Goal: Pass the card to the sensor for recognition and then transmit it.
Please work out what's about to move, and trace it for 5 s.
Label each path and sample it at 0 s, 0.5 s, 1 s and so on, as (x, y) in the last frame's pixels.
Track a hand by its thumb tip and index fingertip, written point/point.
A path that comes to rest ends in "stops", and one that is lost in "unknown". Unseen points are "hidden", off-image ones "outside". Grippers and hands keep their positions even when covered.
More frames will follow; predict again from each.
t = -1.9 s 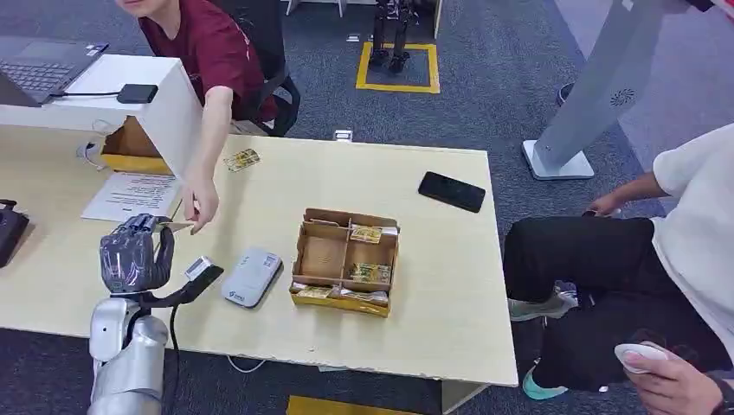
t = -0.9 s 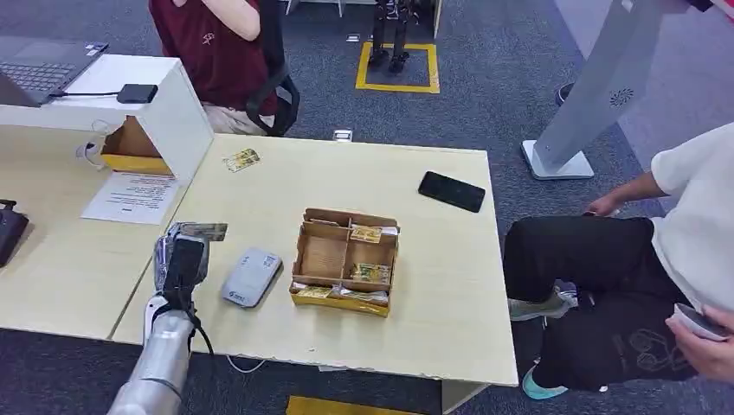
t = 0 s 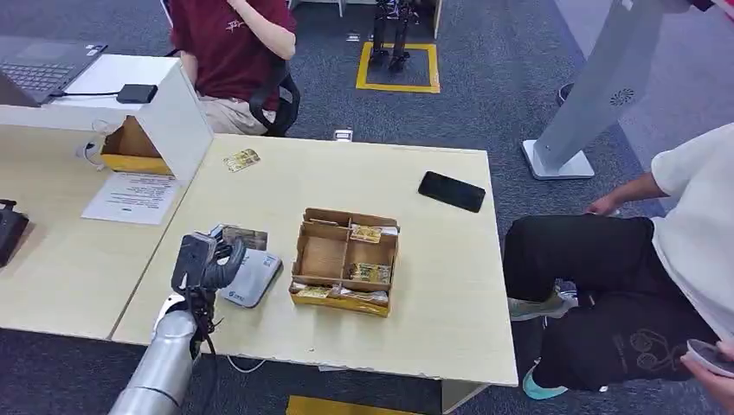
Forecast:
yellow printed card: (243, 238) (232, 253) (221, 268) (220, 270) (221, 268) (222, 267) (223, 269) (224, 271) (222, 273) (222, 273) (213, 259)
white handheld device: (712, 358) (714, 360) (716, 362) (708, 359) (697, 356) (686, 352) (678, 359) (672, 365) (669, 363) (698, 354) (686, 341)
robot hand: (240, 242)/(228, 233) (228, 257)/(217, 246) (217, 272)/(206, 260) (214, 274)/(204, 261) (214, 272)/(203, 260) (213, 271)/(203, 258) (214, 273)/(208, 260) (216, 274)/(212, 263) (220, 276)/(224, 267) (220, 276)/(224, 267) (209, 264)/(205, 255)
white-shirted person's right hand: (718, 343)/(682, 359) (721, 346)/(686, 361) (724, 349)/(690, 364) (712, 345)/(681, 362) (696, 340)/(668, 359) (680, 335)/(656, 355) (671, 341)/(649, 363) (665, 346)/(646, 368) (662, 345)/(642, 367) (702, 342)/(666, 354) (686, 327)/(655, 342)

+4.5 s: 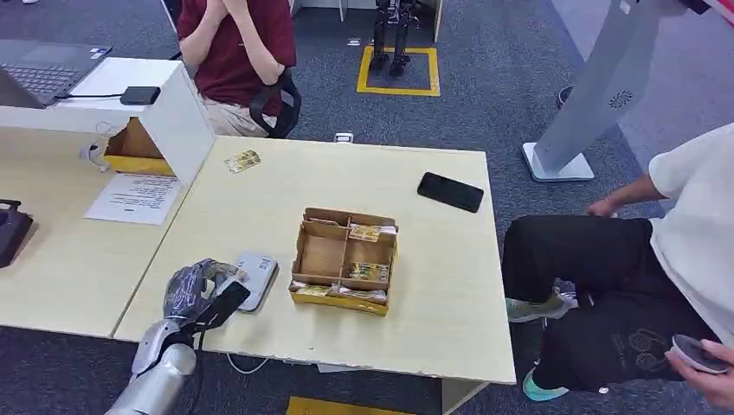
yellow printed card: (222, 273) (213, 259) (203, 245) (168, 186) (163, 175) (166, 173) (205, 155) (233, 152) stops
white handheld device: (698, 354) (686, 341) (673, 328) (650, 308) (645, 304) (656, 304) hidden hidden hidden hidden (711, 259)
robot hand: (220, 276)/(224, 267) (209, 264)/(205, 255) (198, 251)/(186, 243) (165, 193)/(155, 187) (161, 182)/(150, 175) (169, 183)/(153, 172) (201, 188)/(162, 162) (249, 216)/(206, 164) (286, 268)/(262, 191) (318, 330)/(318, 253) (320, 343)/(331, 280)
maroon-shirted person's right hand: (221, 1)/(225, 0) (218, 3)/(221, 0) (214, 5)/(216, 0) (204, 87)/(202, 95) (183, 139)/(183, 153) (188, 149)/(186, 162) (211, 144)/(209, 155) (228, 147)/(222, 158) (233, 151)/(228, 163) (238, 149)/(235, 163) (239, 149)/(237, 163)
maroon-shirted person's left hand: (217, 2)/(221, 0) (216, 20)/(221, 22) (216, 38)/(221, 45) outside outside outside outside outside outside outside outside
white-shirted person's right hand: (702, 342)/(666, 354) (686, 327)/(655, 342) (671, 312)/(643, 330) (645, 293)/(623, 310) (641, 289)/(619, 306) (656, 287)/(629, 306) (704, 258)/(689, 280) outside outside (711, 240)/(716, 260) (693, 246)/(699, 268)

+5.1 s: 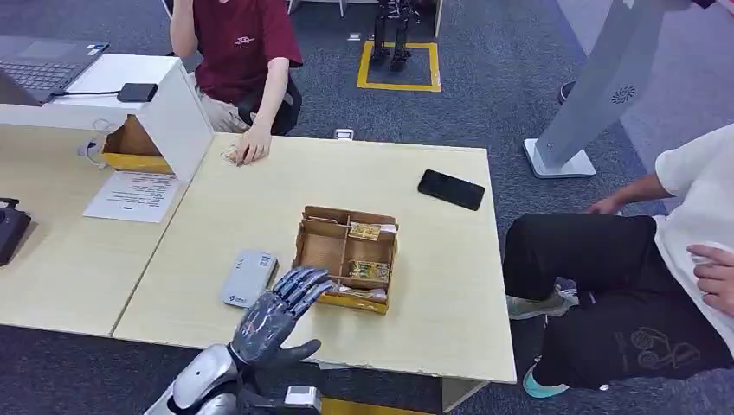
yellow printed card: hidden hidden (313, 291) (313, 291) (313, 291) (313, 291) (312, 288) (310, 283) (310, 280) (310, 279) (300, 276)
white handheld device: (711, 259) (705, 254) (699, 253) (692, 258) (687, 261) (689, 262) (689, 264) (689, 265) (691, 264) (702, 259) (723, 249)
robot hand: (319, 343)/(331, 283) (320, 336)/(330, 276) (320, 329)/(329, 268) (321, 320)/(327, 260) (319, 310)/(323, 251) (315, 303)/(316, 242) (310, 292)/(314, 255) (307, 284)/(313, 270) (306, 282)/(312, 274) (305, 281)/(312, 273) (297, 265)/(305, 259)
white-shirted person's right hand: (688, 248)/(695, 269) (682, 244)/(689, 267) (675, 244)/(681, 267) (667, 251)/(673, 273) (661, 257)/(667, 277) (665, 260)/(669, 277) (664, 262)/(669, 278) (663, 263)/(669, 279) (666, 263)/(671, 279) (678, 256)/(683, 274) (704, 248)/(706, 266)

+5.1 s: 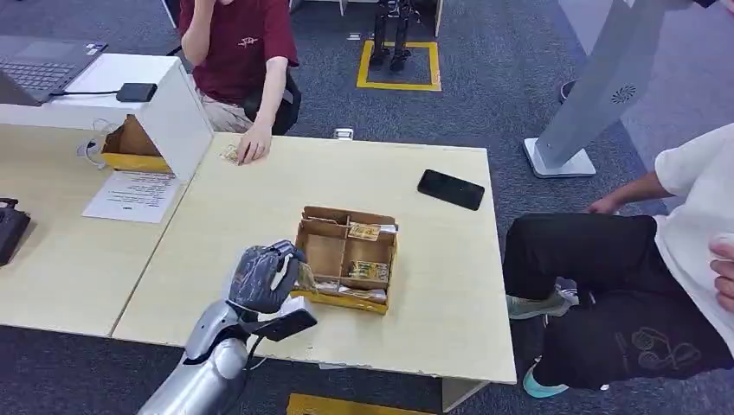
yellow printed card: (298, 275) (252, 334) (252, 333) hidden hidden hidden (250, 332) stops
white handheld device: (727, 246) (731, 246) hidden (723, 234) (713, 235) (702, 236) (695, 237) (694, 238) (695, 238) stops
robot hand: (295, 261)/(304, 256) (283, 241)/(294, 238) (286, 238)/(293, 226) (327, 294)/(331, 237) (343, 311)/(350, 246) (349, 314)/(362, 254) (354, 313)/(370, 261) (355, 308)/(369, 271) (352, 300)/(359, 292) (357, 313)/(369, 265) (354, 321)/(367, 259)
maroon-shirted person's left hand: (209, 1)/(216, 0) (209, 1)/(216, 0) (200, 69)/(201, 79) (202, 94)/(203, 105) outside outside outside outside outside outside outside
white-shirted person's right hand: (710, 246)/(711, 265) (718, 245)/(719, 264) (719, 230)/(721, 251) (703, 225)/(707, 245) (690, 227)/(694, 247) (679, 230)/(683, 250) (672, 233)/(677, 253) (673, 237)/(678, 255) (673, 234)/(680, 255) (678, 232)/(684, 253) (680, 233)/(686, 255)

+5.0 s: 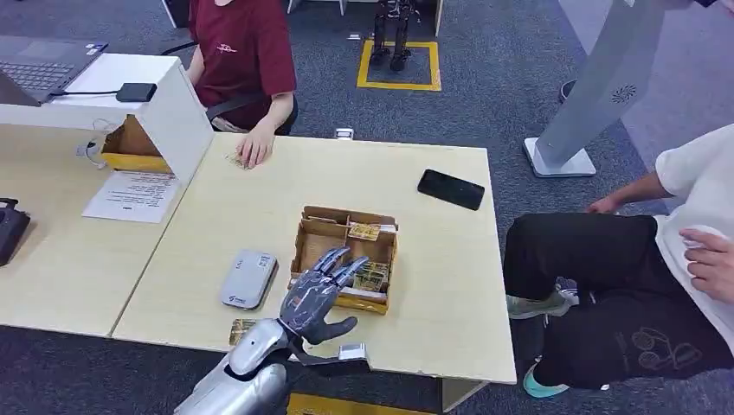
yellow printed card: (361, 284) (360, 289) (359, 295) (359, 295) (359, 295) (359, 295) (359, 295) (359, 295) (359, 295) (358, 296) (354, 300)
white handheld device: (701, 238) (712, 236) (723, 234) (720, 235) (717, 237) (713, 240) (703, 240) (690, 240) (685, 242) (684, 245) (686, 248)
robot hand: (354, 321)/(367, 259) (353, 314)/(364, 251) (352, 306)/(361, 243) (346, 302)/(353, 238) (343, 306)/(351, 241) (341, 310)/(349, 244) (342, 313)/(353, 253) (352, 327)/(369, 268) (356, 326)/(373, 266) (357, 322)/(372, 274) (357, 309)/(369, 297)
maroon-shirted person's right hand: (237, 149)/(242, 163) (237, 149)/(242, 163) (237, 149)/(242, 163) (240, 148)/(244, 161) (245, 146)/(248, 158) (250, 144)/(251, 155) (242, 146)/(258, 151) (250, 146)/(249, 156) (235, 146)/(247, 157) (234, 146)/(239, 156) (231, 146)/(236, 155)
white-shirted person's right hand: (680, 233)/(686, 255) (693, 231)/(696, 253) (705, 229)/(706, 251) (703, 231)/(705, 252) (699, 233)/(702, 254) (695, 235)/(700, 256) (682, 234)/(688, 253) (670, 235)/(677, 253) (664, 238)/(671, 256) (664, 243)/(670, 259) (666, 245)/(673, 261)

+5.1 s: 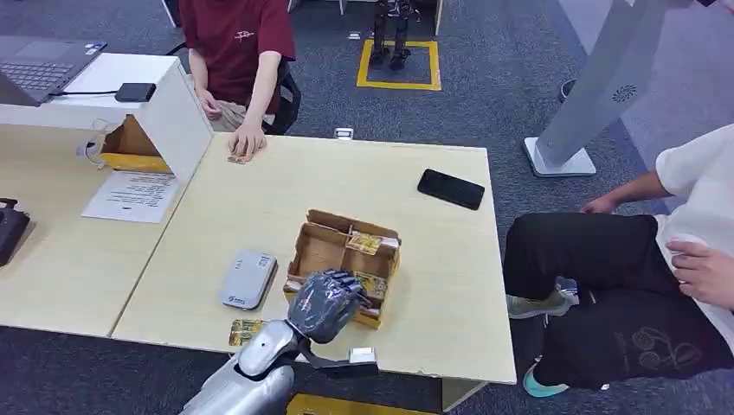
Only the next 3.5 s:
yellow printed card: (353, 300) (352, 301) (346, 290) (287, 208) (227, 127) (195, 85) (214, 118) (235, 150)
white handheld device: (686, 249) (713, 237) hidden hidden hidden (718, 283) (719, 327) hidden
robot hand: (357, 306)/(368, 301) (357, 305)/(361, 295) (346, 291)/(354, 280) (286, 209)/(292, 196) (226, 127)/(229, 113) (195, 85)/(197, 70) (177, 128)/(172, 88) (140, 175)/(122, 100)
maroon-shirted person's right hand: (231, 146)/(235, 155) (232, 146)/(235, 156) (225, 138)/(236, 156) (214, 120)/(220, 134) (204, 102)/(203, 113) (202, 98)/(197, 104) (219, 120)/(215, 127) (233, 138)/(232, 151)
white-shirted person's right hand: (666, 245)/(673, 261) (695, 232)/(700, 249) outside outside outside (708, 284)/(711, 303) (711, 329)/(713, 342) outside

